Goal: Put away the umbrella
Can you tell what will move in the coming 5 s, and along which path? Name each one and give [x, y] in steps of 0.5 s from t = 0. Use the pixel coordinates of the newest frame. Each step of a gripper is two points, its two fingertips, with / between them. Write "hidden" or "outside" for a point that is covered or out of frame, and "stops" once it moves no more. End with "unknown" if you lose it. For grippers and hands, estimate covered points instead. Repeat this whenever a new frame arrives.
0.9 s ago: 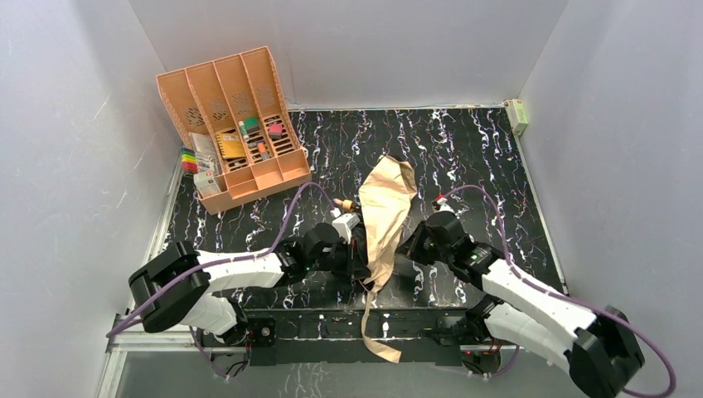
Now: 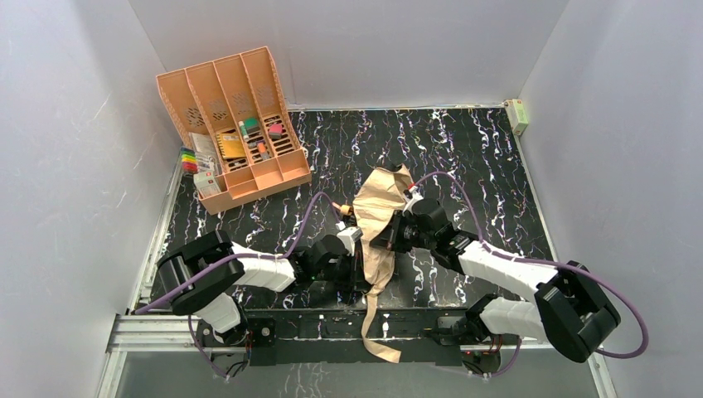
robot's left gripper: [371, 287]/[371, 287] [363, 284]/[372, 287] [358, 194]/[381, 197] [387, 165]/[411, 185] [395, 165]/[409, 187] [389, 168]/[392, 175] [383, 162]/[383, 162] [387, 166]/[387, 166] [377, 216]/[377, 216] [371, 265]/[372, 265] [374, 268]/[375, 269]
robot's right gripper: [372, 241]/[372, 241] [376, 266]/[376, 266] [376, 264]/[376, 264] [376, 264]/[376, 264] [376, 264]/[376, 264] [375, 263]/[375, 263] [375, 263]/[375, 263] [374, 262]/[374, 262] [373, 261]/[373, 261] [377, 263]/[377, 263] [392, 258]/[392, 258]

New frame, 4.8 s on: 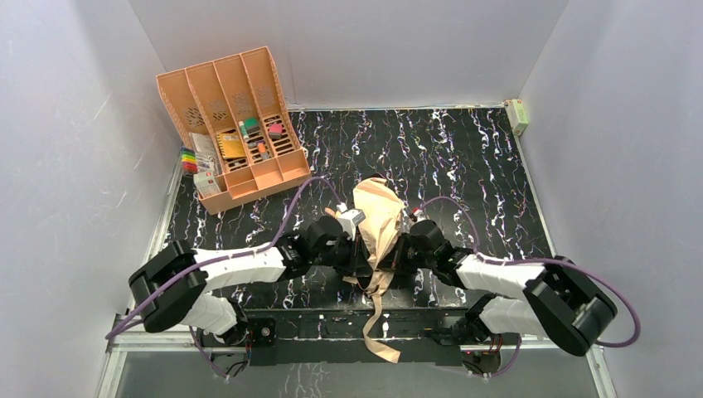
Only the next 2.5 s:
robot's left gripper: [372, 271]/[372, 271] [374, 269]/[375, 269] [371, 273]/[380, 276] [372, 276]/[380, 279] [358, 266]/[376, 273] [347, 175]/[371, 179]
robot's right gripper: [380, 264]/[380, 264] [392, 251]/[392, 251] [374, 241]/[374, 241] [373, 252]/[373, 252] [377, 260]/[377, 260] [381, 261]/[381, 261]

